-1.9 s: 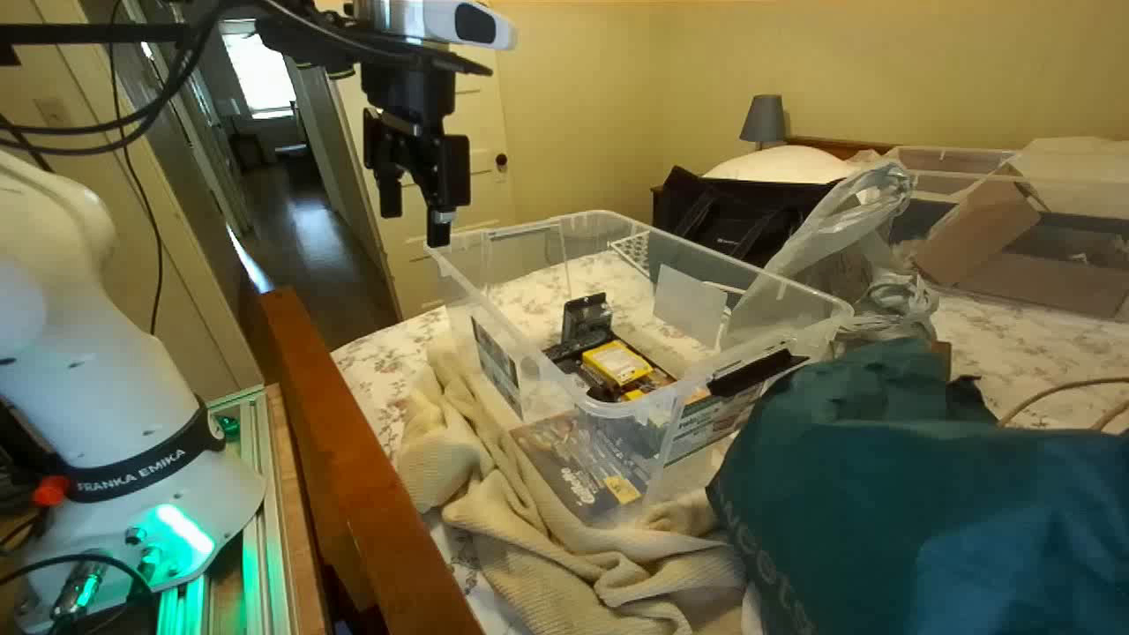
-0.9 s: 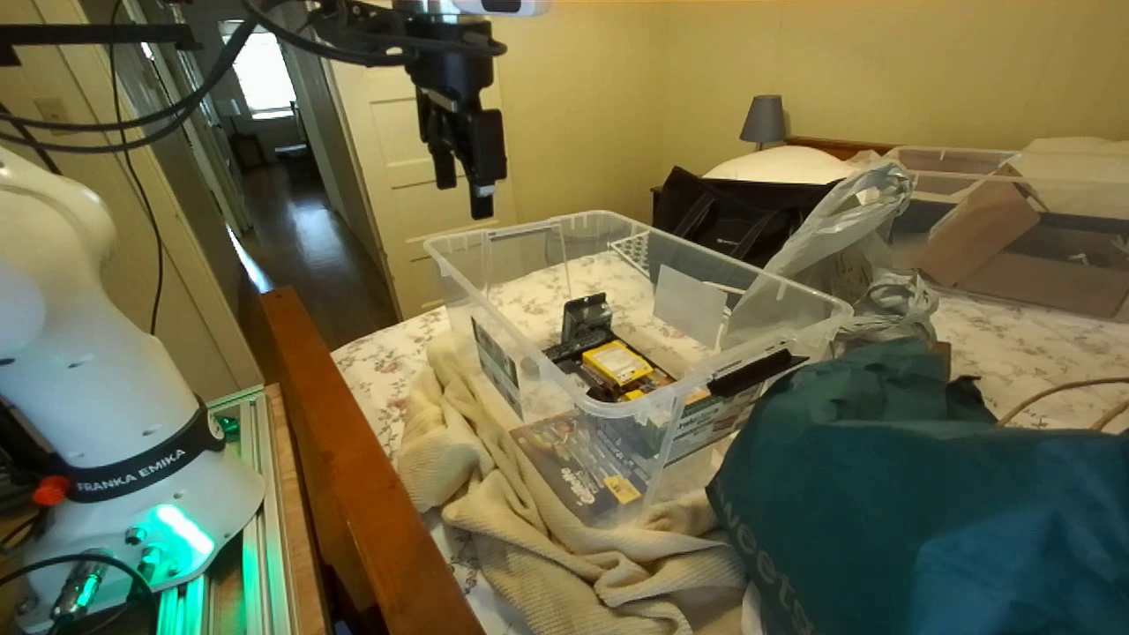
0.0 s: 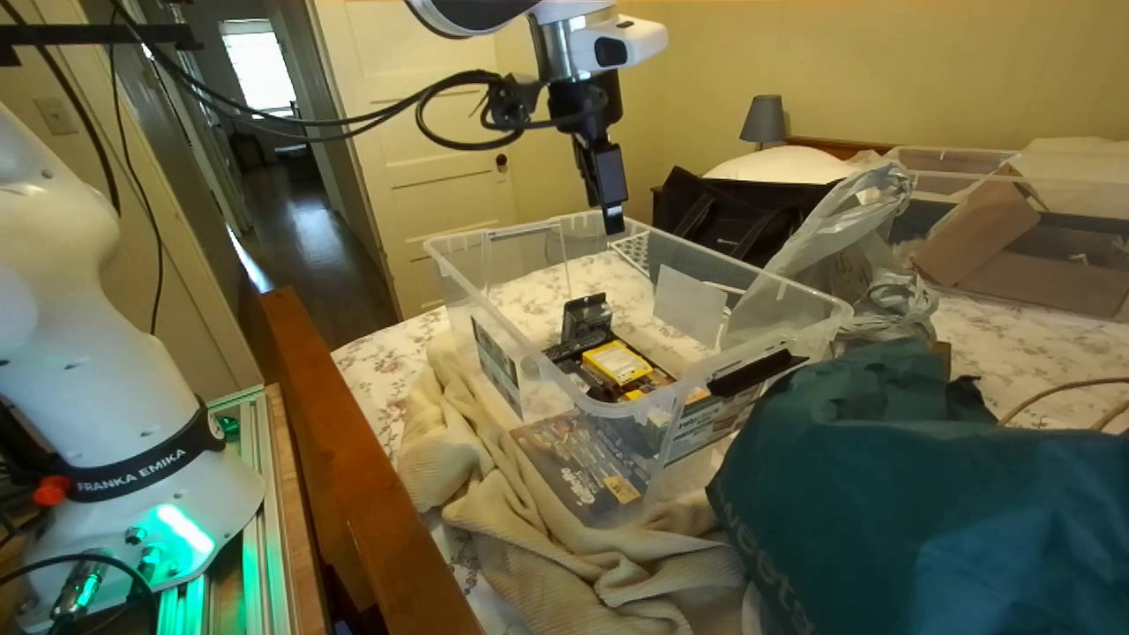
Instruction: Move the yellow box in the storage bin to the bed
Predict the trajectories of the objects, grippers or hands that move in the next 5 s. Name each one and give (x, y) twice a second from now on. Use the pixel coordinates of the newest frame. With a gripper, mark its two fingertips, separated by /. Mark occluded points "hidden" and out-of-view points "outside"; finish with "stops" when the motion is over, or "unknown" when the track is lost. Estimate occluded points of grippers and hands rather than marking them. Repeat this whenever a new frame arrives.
gripper: (616, 231)/(599, 207) (630, 240)/(616, 214) (628, 241)/(618, 214) (623, 247)/(636, 215) (623, 278)/(656, 249) (632, 316)/(669, 289) (632, 319)/(669, 291) (618, 354)/(655, 330) (620, 366)/(657, 342) (617, 370)/(655, 348) (619, 394)/(657, 373)

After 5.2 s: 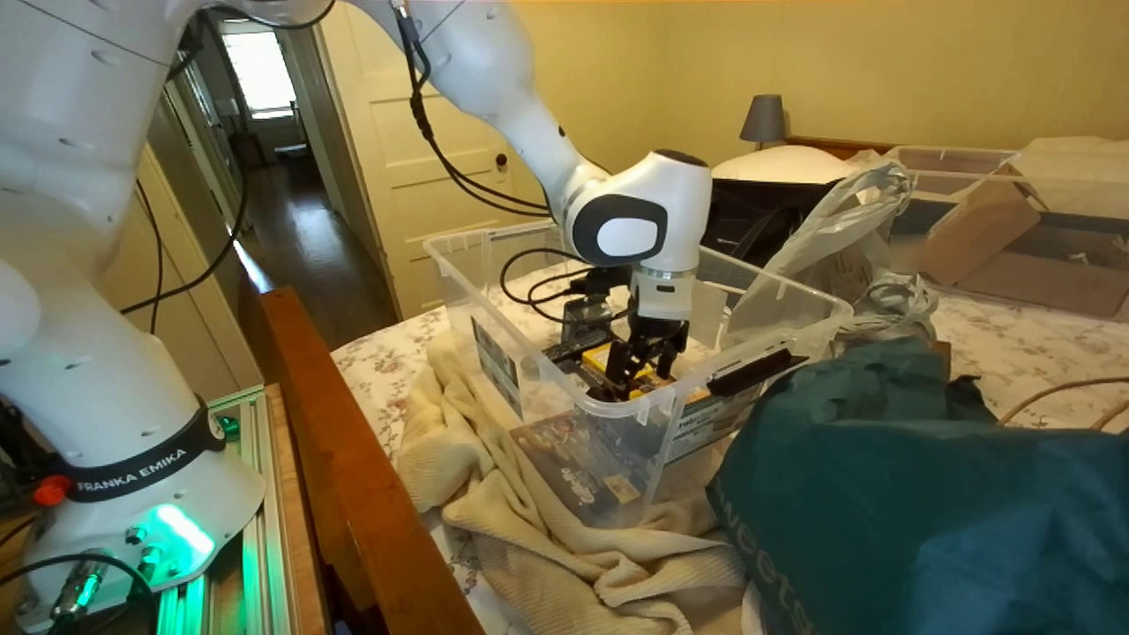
yellow-green box: (651, 418) (651, 418) (651, 418) (651, 418) (651, 417) (652, 399) (655, 366) (673, 324) (692, 291) (699, 282) (709, 271)
gripper: (624, 400)/(661, 380) (634, 411)/(660, 397) (646, 417)/(657, 411) (648, 422)/(661, 416) (651, 421)/(661, 415) (657, 400)/(667, 394) (654, 364)/(665, 359) (665, 326)/(675, 320) (696, 283)/(704, 276) stops

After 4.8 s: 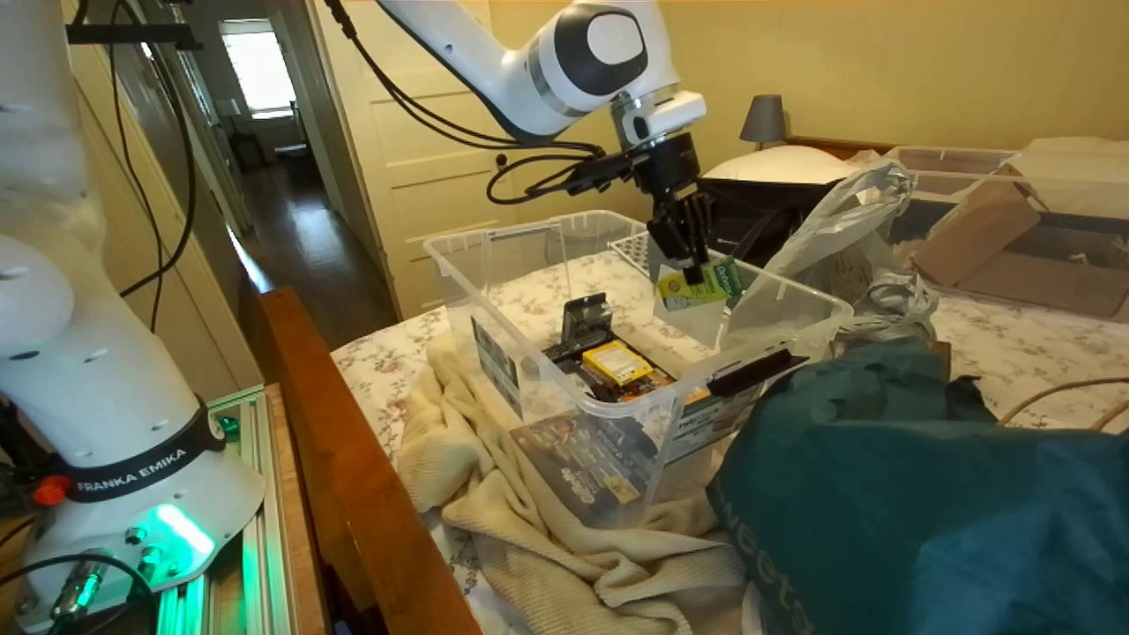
yellow-green box: (699, 282) (723, 254) (750, 212) (754, 209) (760, 219) hidden hidden hidden hidden hidden hidden
gripper: (698, 282)/(706, 275) (720, 255)/(726, 248) (749, 208)/(752, 202) (754, 206)/(755, 200) (762, 218)/(763, 210) (758, 235)/(761, 228) (757, 246)/(761, 239) (753, 251)/(764, 233) (753, 247)/(766, 225) (755, 243)/(764, 225) (742, 252)/(739, 231)

